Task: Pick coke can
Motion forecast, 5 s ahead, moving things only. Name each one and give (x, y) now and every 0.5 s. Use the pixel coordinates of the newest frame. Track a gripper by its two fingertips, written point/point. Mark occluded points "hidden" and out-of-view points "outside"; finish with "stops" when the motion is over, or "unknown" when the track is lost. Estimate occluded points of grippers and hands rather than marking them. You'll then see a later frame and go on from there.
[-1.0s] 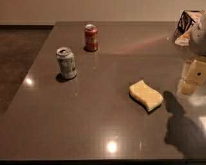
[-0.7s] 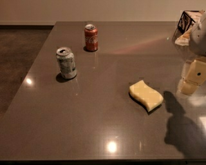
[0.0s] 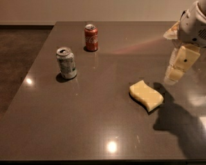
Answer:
red coke can: (91, 38) (91, 38) (91, 38) (91, 38) (91, 38) (91, 38) (91, 38) (91, 38) (91, 38) (93, 35) (96, 33)
robot gripper: (168, 83)/(164, 36) (144, 68)/(148, 29) (121, 60)/(134, 25) (108, 54)/(125, 22) (99, 47)/(118, 19) (93, 43)/(113, 16) (86, 40)/(106, 15) (80, 37)/(100, 15) (75, 36)/(94, 15) (80, 33)/(95, 17) (86, 31)/(96, 20)

